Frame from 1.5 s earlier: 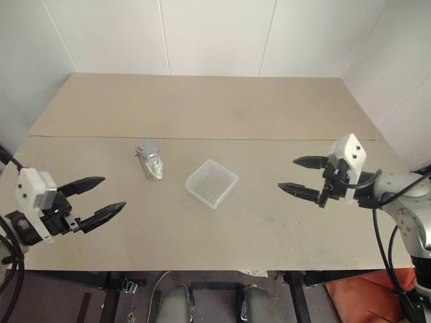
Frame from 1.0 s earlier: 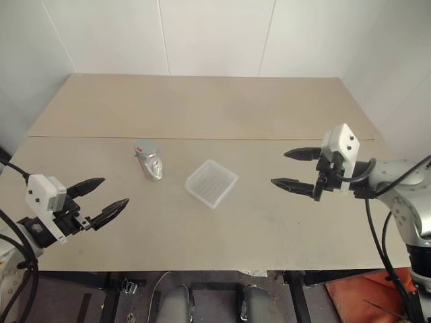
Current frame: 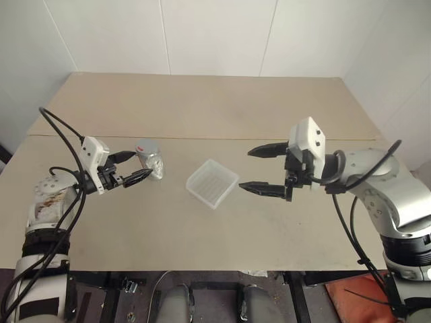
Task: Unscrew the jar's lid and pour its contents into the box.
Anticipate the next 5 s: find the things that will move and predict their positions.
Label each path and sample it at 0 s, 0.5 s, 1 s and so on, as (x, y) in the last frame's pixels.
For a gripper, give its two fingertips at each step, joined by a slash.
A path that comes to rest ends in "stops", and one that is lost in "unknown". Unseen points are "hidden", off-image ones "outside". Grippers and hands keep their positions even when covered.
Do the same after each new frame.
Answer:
silver foil-wrapped jar: (151, 162) (151, 162) (152, 162) (163, 163) (181, 166) (187, 163) (187, 177) (178, 180) (174, 167) (180, 163) (178, 162)
gray lid with red mark: (146, 147) (147, 146) (148, 146) (159, 145) (176, 146) (182, 143) (182, 156) (172, 158) (169, 146) (174, 143) (172, 142)
left gripper: (137, 153)/(153, 170) (144, 151)/(160, 165) (151, 149)/(167, 159) (166, 150)/(178, 160) (191, 155)/(197, 168) (197, 152)/(203, 166) (199, 168)/(202, 186) (191, 170)/(194, 189) (186, 156)/(191, 171) (190, 152)/(194, 166) (189, 151)/(194, 166)
right gripper: (247, 153)/(238, 185) (249, 150)/(239, 182) (251, 147)/(240, 180) (230, 136)/(217, 169) (193, 119)/(178, 151) (182, 127)/(167, 153) (170, 144)/(174, 172) (164, 142)/(179, 176) (185, 120)/(176, 154) (168, 119)/(152, 146) (169, 116)/(153, 146)

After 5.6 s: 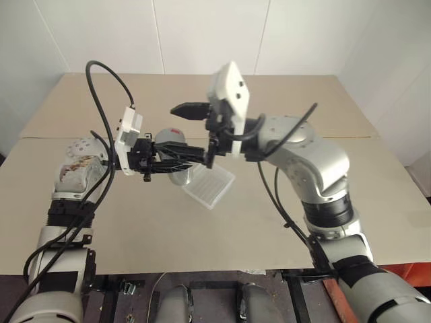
silver foil-wrapped jar: (176, 161) (174, 160) (168, 161) (171, 161) (171, 161) (168, 160) (167, 162) (166, 164) (165, 160) (170, 144) (191, 138)
gray lid with red mark: (170, 141) (168, 139) (162, 141) (165, 140) (165, 140) (163, 139) (174, 126) (186, 113) (225, 120) (255, 174) (268, 197)
left gripper: (187, 151)/(193, 165) (185, 149)/(190, 164) (181, 149)/(185, 166) (182, 151)/(187, 166) (182, 151)/(187, 166) (181, 150)/(185, 165) (181, 153)/(184, 168) (181, 155)/(183, 172) (178, 150)/(181, 167) (177, 131)/(183, 152) (203, 130)/(200, 143)
right gripper: (170, 112)/(154, 146) (174, 115)/(158, 142) (198, 112)/(181, 139) (169, 114)/(153, 145) (165, 121)/(148, 149) (173, 119)/(158, 149) (178, 110)/(166, 134) (183, 102)/(173, 118) (222, 108)/(210, 121) (257, 151)/(242, 167) (256, 164)/(246, 185)

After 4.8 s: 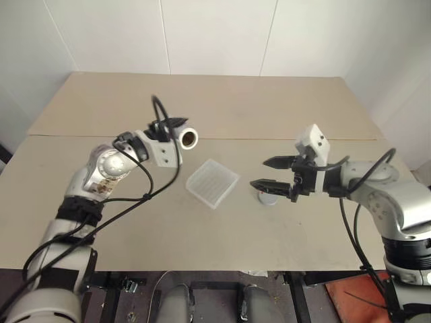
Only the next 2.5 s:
silver foil-wrapped jar: (179, 135) (208, 143) (186, 124) (162, 149) (160, 164) (161, 166)
left gripper: (189, 119)/(187, 139) (224, 146)/(218, 148) (198, 115)/(191, 132) (160, 139)/(174, 146) (152, 164)/(178, 173) (119, 174)/(139, 200)
right gripper: (263, 163)/(250, 183) (246, 165)/(240, 189) (246, 168)/(239, 194) (246, 158)/(235, 182) (245, 155)/(233, 178) (262, 160)/(252, 185)

